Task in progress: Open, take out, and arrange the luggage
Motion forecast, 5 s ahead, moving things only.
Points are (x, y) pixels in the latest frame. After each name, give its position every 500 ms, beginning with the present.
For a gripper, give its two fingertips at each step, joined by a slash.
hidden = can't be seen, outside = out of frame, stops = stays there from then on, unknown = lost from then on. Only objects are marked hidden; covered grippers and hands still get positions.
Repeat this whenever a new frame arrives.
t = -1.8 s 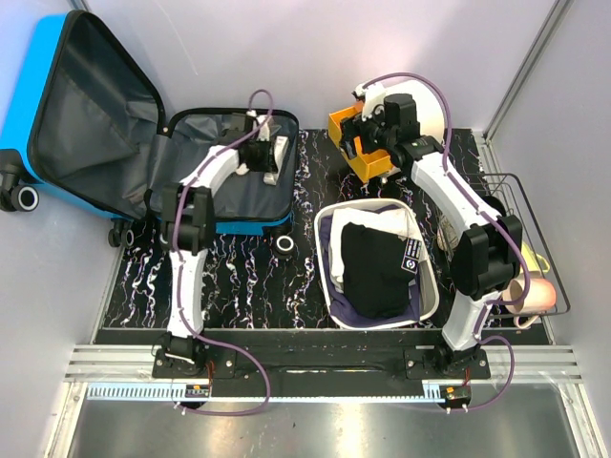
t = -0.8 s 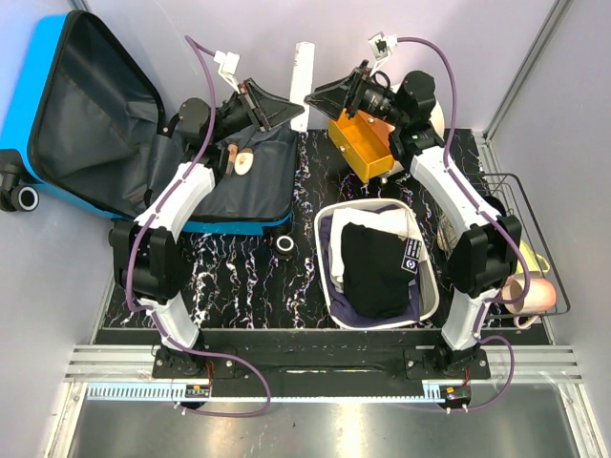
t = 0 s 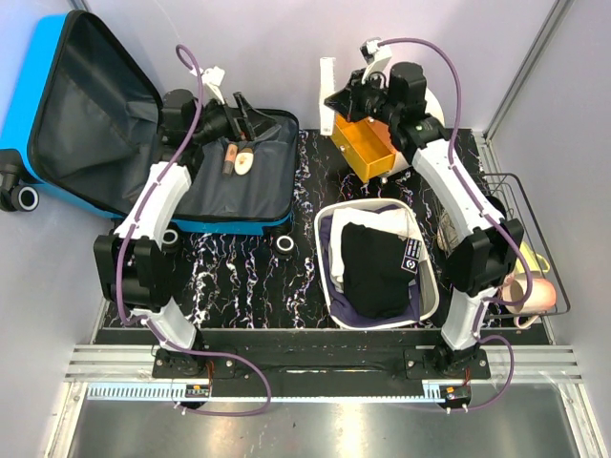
long white box: (327, 96) (354, 127) (364, 139) stops
white bottle with tan cap: (244, 161) (244, 161) (244, 161) (244, 161) (244, 161) (244, 161) (244, 161) (248, 159) (266, 151) (276, 149) hidden
left gripper: (270, 117)/(279, 126) (261, 135)/(272, 143) (248, 150)/(261, 153) (239, 160)/(253, 161) (237, 162)/(254, 164) (237, 165)/(256, 168) (240, 169)/(260, 172) (242, 167)/(260, 170) (242, 162)/(253, 162) (246, 155)/(251, 158) (265, 141)/(267, 158)
right gripper: (325, 100)/(327, 104) (350, 126)/(356, 126) (350, 138)/(362, 135) (341, 135)/(354, 133) (340, 132)/(352, 130) (340, 132)/(352, 130) (340, 132)/(352, 130) (340, 132)/(352, 130) (341, 133)/(352, 130) stops

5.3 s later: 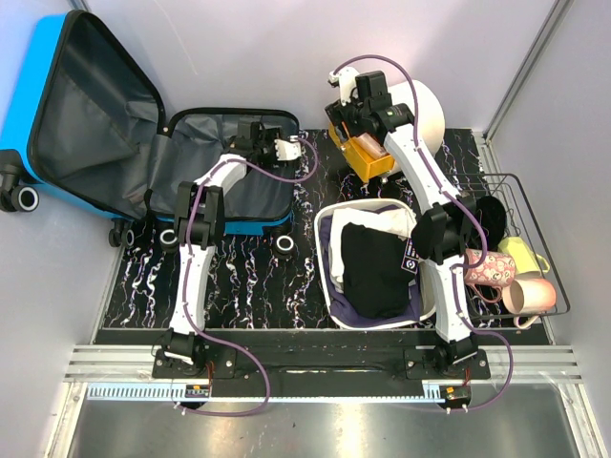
white bottle with tan cap: hidden hidden (279, 138) (276, 148) (275, 125) (275, 101) (286, 98) (297, 104) (348, 111) (364, 139) (366, 145)
left gripper: (277, 132)/(277, 158) (278, 132)/(277, 158) (279, 131)/(278, 150) (272, 141)/(272, 155) (275, 125)/(275, 135) (279, 109)/(277, 115) (292, 110)/(290, 114) (288, 114)/(288, 119) (262, 120)/(268, 126) stops
right gripper: (341, 139)/(353, 135) (348, 138)/(360, 135) (348, 138)/(360, 135) (347, 138)/(359, 135) (330, 117)/(334, 120) (313, 96)/(310, 106) (298, 85)/(289, 100) (299, 94)/(299, 99) (345, 104)/(350, 110) (355, 133)/(365, 133) (344, 137)/(357, 134)

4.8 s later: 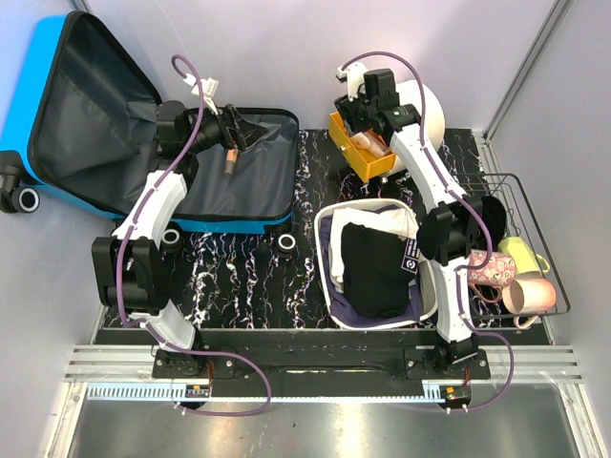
yellow drawer: (362, 145) (362, 145) (364, 142) (366, 140) (366, 140) (371, 138) (379, 137) stops
right gripper: (347, 133)/(361, 131) (338, 145)/(349, 142) (339, 141)/(347, 146) (335, 137)/(344, 142) (328, 132)/(337, 134) (334, 146)/(342, 150) (342, 148)/(350, 153) (342, 152)/(352, 158) (354, 162)/(365, 164) (360, 121)/(369, 132) (374, 104)/(382, 121)

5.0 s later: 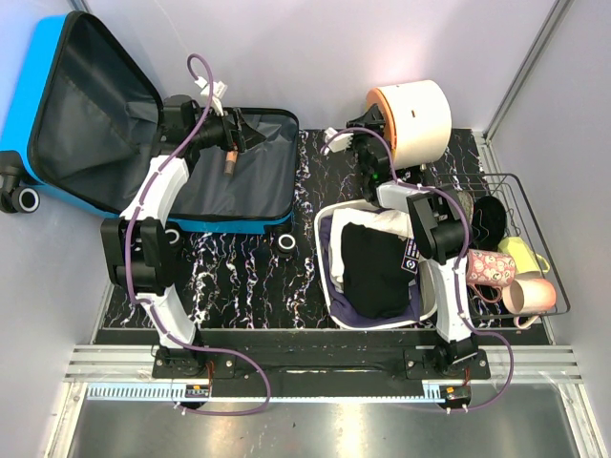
tan foundation tube: (231, 158) (231, 158) (231, 158) (231, 158) (231, 158) (231, 158) (231, 158) (234, 160) (242, 166) (261, 171) (289, 173)
orange drawer: (384, 116) (384, 116) (384, 116) (381, 116) (372, 119) (370, 120) stops
left gripper: (258, 131)/(265, 138) (258, 127)/(266, 135) (257, 129)/(265, 136) (257, 129)/(265, 136) (255, 127)/(263, 133) (246, 132)/(257, 136) (233, 149)/(248, 148) (228, 164)/(241, 165) (235, 173)/(241, 177) (250, 171)/(252, 178) (280, 165)/(276, 175)
right gripper: (375, 105)/(383, 121) (376, 109)/(383, 123) (377, 104)/(383, 119) (372, 106)/(377, 118) (353, 110)/(359, 122) (345, 116)/(354, 126) (331, 139)/(343, 144) (320, 159)/(332, 165) (330, 144)/(343, 155) (322, 152)/(339, 162) (305, 162)/(326, 171)

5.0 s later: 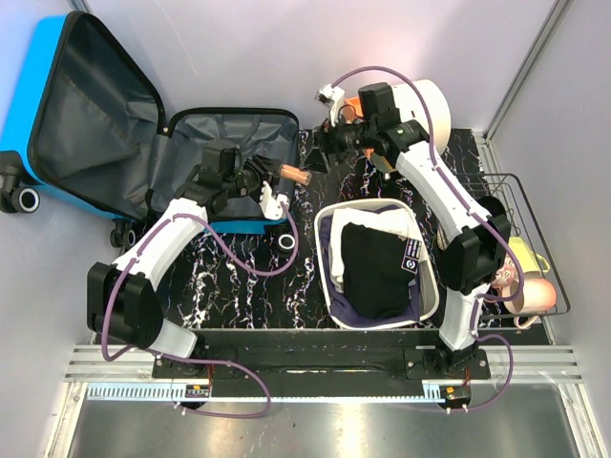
tan foundation tube: (291, 173) (293, 170) (292, 168) (300, 141) (353, 102) (365, 105) hidden hidden hidden hidden hidden
orange drawer: (369, 124) (369, 124) (369, 124) (369, 124) (369, 124) (369, 124) (369, 124) (369, 124) (369, 124) (375, 121) (383, 118)
left gripper: (282, 164)/(278, 175) (284, 160)/(280, 171) (284, 158)/(279, 170) (280, 129)/(268, 161) (270, 135)/(268, 159) (269, 139)/(269, 161) stops
right gripper: (304, 163)/(325, 172) (297, 172)/(311, 177) (297, 170)/(307, 175) (306, 146)/(314, 150) (356, 111)/(362, 116) (366, 116)/(373, 121) (358, 117)/(366, 121) (348, 115)/(357, 119) (328, 124)/(336, 128) (347, 118)/(354, 123) (363, 113)/(370, 119)

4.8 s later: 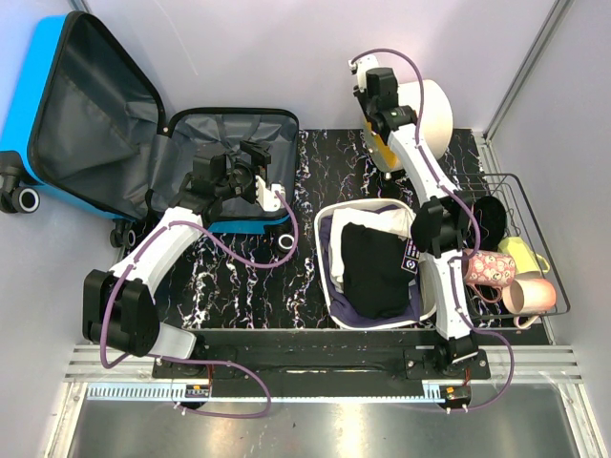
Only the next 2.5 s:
yellow drawer: (384, 137) (388, 136) (389, 136) (398, 134) (412, 133) (424, 132)
orange drawer: (382, 118) (387, 117) (388, 117) (398, 114) (414, 112) (427, 112)
cream round organizer cabinet: (411, 125) (415, 125) (416, 125) (426, 124) (442, 124) (456, 124)
left gripper: (270, 143)/(270, 162) (270, 145)/(269, 164) (240, 126)/(265, 170) (233, 121)/(265, 173) (235, 122)/(267, 174) (236, 135)/(262, 160)
right gripper: (363, 111)/(369, 116) (364, 116)/(371, 123) (343, 128)/(351, 134) (354, 126)/(361, 132) (375, 121)/(382, 128) (382, 120)/(390, 127)

